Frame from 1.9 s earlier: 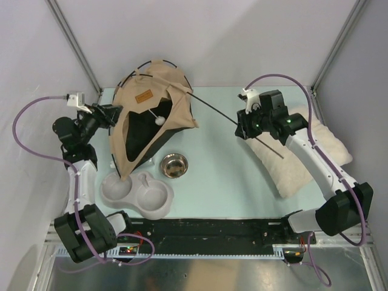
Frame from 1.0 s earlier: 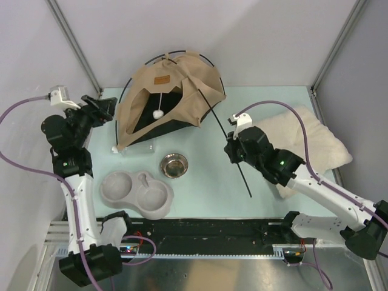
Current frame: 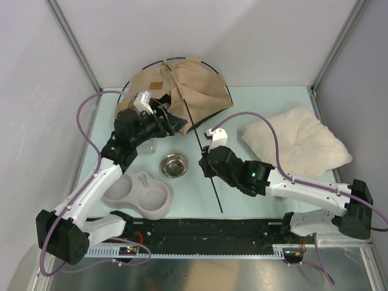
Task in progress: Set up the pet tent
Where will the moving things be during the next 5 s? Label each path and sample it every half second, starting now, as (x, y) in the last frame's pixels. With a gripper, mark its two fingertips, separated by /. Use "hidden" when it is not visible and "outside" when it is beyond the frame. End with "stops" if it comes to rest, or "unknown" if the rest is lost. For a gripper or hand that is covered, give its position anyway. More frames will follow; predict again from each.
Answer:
robot's left gripper: (174, 122)/(186, 121) (180, 119)/(190, 117) (192, 124)/(192, 124) (193, 122)/(193, 122) (193, 121)/(193, 121) (185, 121)/(194, 118) (162, 127)/(172, 126) (170, 134)/(181, 134) (174, 129)/(178, 129) (176, 129)/(176, 129) (174, 130)/(174, 130)
robot's right gripper: (201, 162)/(201, 162) (195, 165)/(195, 165) (183, 175)/(198, 166) (191, 190)/(199, 182) (195, 190)/(196, 190) (199, 186)/(199, 186) (199, 182)/(199, 182) (198, 182)/(198, 182) (198, 182)/(198, 182) (198, 182)/(198, 182) (187, 171)/(187, 171)

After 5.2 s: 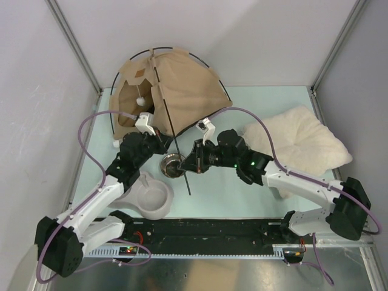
clear plastic bottle with white cap: (135, 142) (135, 144) (135, 144) (135, 140) (136, 136) (136, 133) (136, 132) (136, 131) stops
robot's left gripper: (173, 137)/(173, 137) (174, 148)/(174, 148) (173, 156)/(173, 156) (174, 159)/(174, 159) (176, 162)/(176, 162) (175, 165)/(175, 165) (174, 165)/(174, 165) (174, 165)/(174, 165) (173, 165)/(173, 165) (170, 165)/(170, 165) (173, 164)/(173, 164)
robot's right gripper: (179, 165)/(179, 165) (175, 155)/(175, 155) (170, 137)/(170, 137) (164, 135)/(164, 135) (161, 138)/(161, 138) (161, 145)/(164, 143) (164, 162)/(170, 157) (161, 163)/(167, 160) (163, 163)/(163, 163) (170, 159)/(170, 159) (170, 153)/(170, 153)

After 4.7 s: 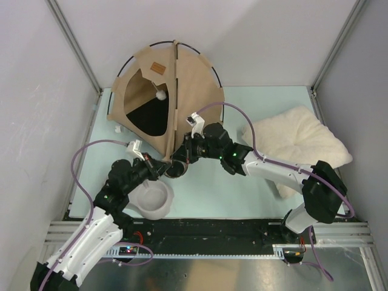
robot's right gripper: (172, 155)/(172, 155) (167, 149)/(167, 149) (168, 145)/(168, 145) (167, 145)/(167, 145) (166, 144)/(166, 144) (167, 144)/(167, 144) (167, 144)/(167, 144) (168, 143)/(168, 143) (168, 143)/(168, 143) (169, 145)/(169, 145) (170, 148)/(170, 148)

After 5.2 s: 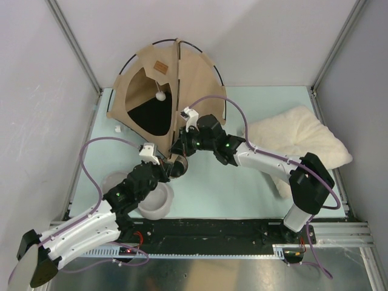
tan fabric pet tent: (166, 95) (166, 95) (166, 94) (168, 89) (171, 89) (178, 87) (184, 92) (191, 97) stops
clear plastic bottle with white cap: (136, 128) (136, 128) (136, 128) (136, 128) (136, 128) (136, 128) (140, 128) (143, 129) stops
robot's left gripper: (172, 164)/(172, 164) (172, 163)/(172, 163) (172, 162)/(172, 162) (170, 165)/(175, 166) (158, 159)/(172, 161) (139, 147)/(160, 146) (136, 149)/(157, 146) (129, 149)/(150, 143) (116, 147)/(131, 132) (119, 136)/(125, 119) (124, 141)/(128, 126)
robot's right gripper: (171, 149)/(171, 149) (170, 148)/(170, 148) (169, 147)/(169, 147) (174, 143)/(174, 143) (176, 145)/(176, 145) (203, 135)/(203, 135) (213, 139)/(218, 137) (222, 133)/(239, 128) (219, 127)/(238, 123) (217, 136)/(235, 132) (222, 132)/(240, 129)

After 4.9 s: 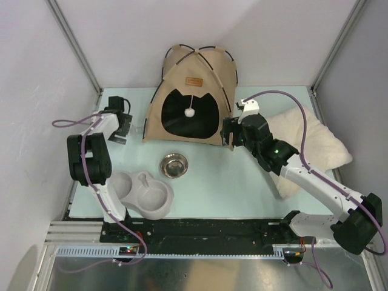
tan fabric pet tent: (192, 99) (192, 99) (192, 99) (191, 102) (190, 107) (189, 113) (192, 112) (195, 110) stops
clear plastic bottle with white cap: (144, 129) (144, 129) (144, 129) (139, 131) (127, 136) (114, 140) (124, 154) (141, 164) (150, 159) (152, 155) (153, 154)
robot's left gripper: (124, 141)/(127, 125) (125, 134)/(127, 127) (126, 137)/(129, 128) (128, 133)/(130, 129) (111, 137)/(113, 132) (89, 128)/(93, 123) (102, 148)/(106, 144) (121, 149)/(125, 145) (132, 148)/(133, 143) (133, 146)/(133, 140) (132, 149)/(133, 136)
robot's right gripper: (222, 132)/(240, 129) (223, 130)/(241, 128) (223, 130)/(242, 127) (223, 131)/(242, 129) (218, 137)/(236, 133) (199, 150)/(214, 143) (216, 132)/(231, 131) (180, 162)/(196, 148) (164, 177)/(176, 157) (158, 168)/(169, 154) (159, 168)/(169, 154)

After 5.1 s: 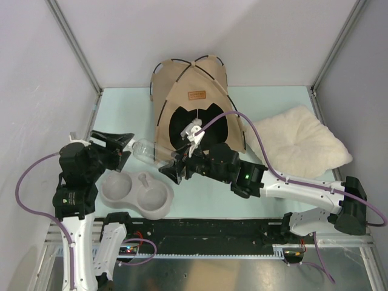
clear plastic bottle with white cap: (153, 153) (167, 163) (180, 179) (184, 196) (180, 190) (180, 189) (177, 178) (168, 152) (164, 142) (162, 141) (160, 143)
robot's left gripper: (130, 150)/(132, 134) (132, 152)/(147, 145) (167, 151)/(176, 166) (188, 179)/(186, 195) (194, 190)/(191, 203) (193, 190)/(192, 199) (187, 179)/(191, 189) (170, 148)/(180, 156) (165, 135)/(177, 142) (165, 134)/(177, 141) (162, 136)/(176, 145)
robot's right gripper: (160, 168)/(171, 154) (177, 162)/(188, 153) (195, 188)/(198, 176) (201, 198)/(201, 184) (196, 192)/(196, 178) (195, 192)/(196, 177) (198, 173)/(206, 154) (179, 131)/(197, 123) (171, 123)/(189, 119) (160, 130)/(179, 126) (157, 131)/(170, 127)

